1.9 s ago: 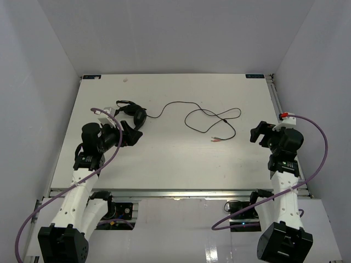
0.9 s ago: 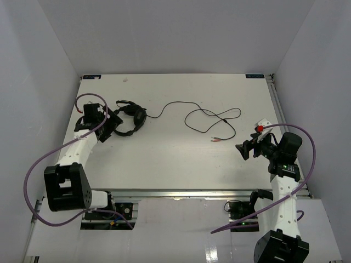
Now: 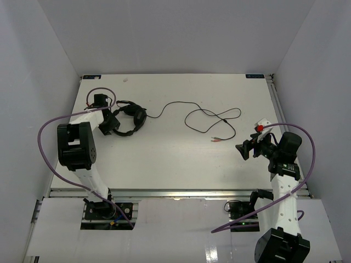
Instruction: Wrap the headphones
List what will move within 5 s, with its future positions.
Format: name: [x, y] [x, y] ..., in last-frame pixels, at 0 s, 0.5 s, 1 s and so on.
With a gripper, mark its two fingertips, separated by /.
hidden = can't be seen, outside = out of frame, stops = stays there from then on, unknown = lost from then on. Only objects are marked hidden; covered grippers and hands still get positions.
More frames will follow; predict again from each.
black headphones: [131, 117] [130, 118] [166, 112] [205, 123] [214, 130] [215, 137] [213, 142] [210, 146] [205, 151] [203, 150] [206, 142]
black headphone cable with plugs: [202, 118] [202, 118] [204, 118] [212, 120] [214, 122] [214, 123] [213, 123] stops
robot's left gripper: [110, 133]/[117, 128] [113, 131]/[114, 130] [144, 114]/[145, 114] [182, 117]/[183, 117] [193, 130]/[195, 131] [192, 134]/[193, 134] [191, 135]/[193, 135] [189, 136]/[190, 137] [181, 143]/[182, 143] [180, 142]/[181, 143] [182, 132]/[183, 133]
robot's right gripper: [236, 145]/[250, 135] [236, 145]/[250, 136] [230, 152]/[238, 135] [222, 147]/[227, 128] [211, 144]/[215, 127] [203, 142]/[206, 125] [200, 132]/[202, 115] [192, 126]/[192, 120] [204, 114]/[204, 114] [211, 116]/[211, 115] [214, 120]/[214, 119]

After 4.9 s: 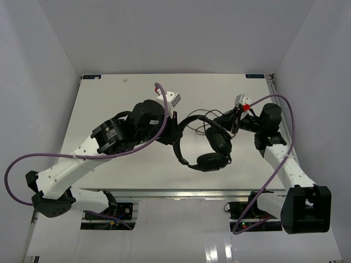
black headphones: [205, 144] [215, 129] [223, 115] [225, 89] [222, 68] [202, 57] [188, 66] [192, 91] [198, 118] [203, 138] [205, 142]
black headphone cable with plugs: [211, 125] [214, 123] [215, 119] [213, 115] [212, 111] [207, 109] [208, 112] [208, 118] [208, 124] [209, 130] [212, 130]
robot's left gripper: [181, 134]/[182, 134] [191, 118]/[193, 119] [195, 107]/[197, 107] [196, 89]/[198, 89] [191, 72]/[193, 72] [173, 60]/[174, 60] [159, 68]/[161, 68] [165, 96]/[166, 95] [175, 118]/[177, 118] [182, 134]/[183, 134] [186, 138]/[188, 138]
robot's right gripper: [213, 119]/[213, 119] [213, 124]/[213, 124] [212, 123]/[212, 122] [205, 129]/[205, 128] [201, 133]/[201, 132] [199, 133]/[199, 133] [201, 128]/[201, 128] [212, 122]/[212, 122] [217, 110]/[217, 109] [215, 108]/[215, 107] [213, 106]/[213, 106]

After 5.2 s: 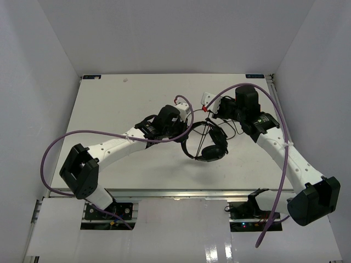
black headphones: [206, 142] [207, 144] [207, 145] [205, 147] [212, 133] [220, 111] [212, 78] [196, 59] [185, 73] [193, 108] [205, 135]
black headphone cable with plugs: [212, 130] [213, 130] [215, 130] [217, 131] [213, 130] [211, 121] [206, 109] [200, 102] [198, 108] [203, 122] [213, 137]
robot's left gripper: [187, 137]/[188, 138] [189, 138]/[190, 139] [189, 137]/[190, 137] [187, 137]/[188, 138] [193, 123]/[194, 124] [201, 104]/[202, 104] [185, 81]/[186, 80] [169, 68]/[171, 67] [155, 84]/[157, 83] [170, 110]/[171, 110] [181, 129]/[182, 129]
robot's right gripper: [212, 104]/[213, 104] [210, 105]/[210, 105] [215, 110]/[215, 109] [215, 119]/[215, 119] [207, 126]/[207, 125] [202, 124]/[202, 122] [201, 140]/[201, 138] [200, 141]/[200, 141] [209, 133]/[209, 133] [216, 111]/[216, 111] [217, 105]/[217, 105]

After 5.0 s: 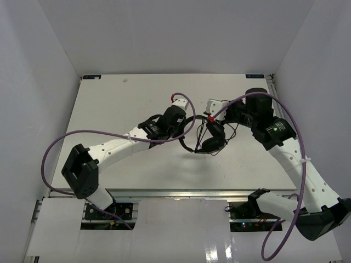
black headphones: [205, 135] [206, 145] [206, 154] [204, 154] [201, 155] [203, 153] [212, 142] [223, 124] [228, 93] [211, 71] [187, 62]
black headphone cable with plugs: [213, 137] [213, 142] [212, 140] [213, 139] [214, 141] [215, 145] [216, 143] [218, 137] [218, 114] [207, 99] [191, 94]
robot's left gripper: [182, 131]/[183, 131] [184, 138]/[185, 139] [187, 144]/[188, 145] [184, 141]/[186, 142] [182, 141]/[183, 142] [184, 141]/[186, 142] [188, 131]/[189, 131] [205, 108]/[207, 108] [199, 82]/[201, 82] [172, 59]/[174, 59] [152, 66]/[153, 66]
robot's right gripper: [217, 105]/[218, 104] [215, 107]/[215, 106] [213, 103]/[214, 102] [219, 101]/[219, 101] [223, 106]/[223, 106] [220, 120]/[221, 120] [215, 128]/[215, 128] [209, 128]/[209, 128] [207, 130]/[207, 130] [203, 134]/[203, 134] [192, 143]/[192, 142]

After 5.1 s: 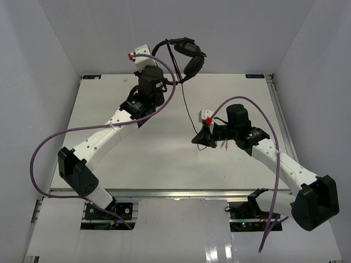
black headphones: [180, 60] [182, 107] [191, 133] [193, 142] [190, 141] [198, 132] [209, 107] [204, 82] [191, 69] [182, 65] [184, 84]
black headphone cable with plugs: [186, 93] [195, 120] [202, 133] [202, 136] [200, 136] [203, 130] [206, 114] [200, 96] [191, 85] [183, 81] [184, 94]
robot's left gripper: [152, 68]/[154, 67] [154, 111]/[156, 111] [170, 124]/[171, 124] [175, 132]/[176, 132] [170, 128]/[171, 129] [177, 120]/[179, 120] [191, 103]/[192, 103] [177, 81]/[179, 81] [161, 75]/[163, 74] [154, 74]/[155, 74] [160, 89]/[161, 88]
robot's right gripper: [191, 141]/[192, 141] [204, 118]/[204, 118] [204, 110]/[204, 110] [205, 109]/[205, 108] [211, 110]/[211, 109] [206, 120]/[206, 120] [198, 126]/[198, 126] [197, 133]/[197, 132] [198, 136]/[198, 135] [197, 138]/[197, 137] [195, 129]/[195, 128]

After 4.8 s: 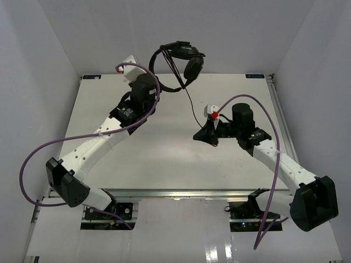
black headphones: [178, 65] [191, 108] [199, 136] [201, 150] [200, 152] [199, 153] [196, 151] [188, 147] [168, 131] [136, 119] [125, 117]
black headphone cable with plugs: [179, 81] [191, 112] [197, 136] [200, 148] [200, 149] [198, 149] [195, 148] [187, 145] [168, 132] [137, 118] [126, 115]
robot's left gripper: [155, 78]/[156, 77] [168, 116]/[169, 116] [179, 135]/[181, 135] [183, 143]/[184, 144] [183, 146]/[184, 147] [182, 145]/[183, 146] [179, 139]/[180, 140] [170, 139]/[171, 140] [152, 132]/[153, 132] [114, 126]/[115, 126] [103, 127]/[116, 119]
robot's right gripper: [193, 137]/[193, 136] [202, 122]/[202, 121] [209, 123]/[209, 123] [209, 123]/[209, 122] [207, 125]/[207, 123] [203, 129]/[204, 126] [207, 132]/[209, 126] [211, 136]/[218, 120] [216, 141]/[223, 126] [220, 150]/[228, 135] [223, 147]/[232, 133]

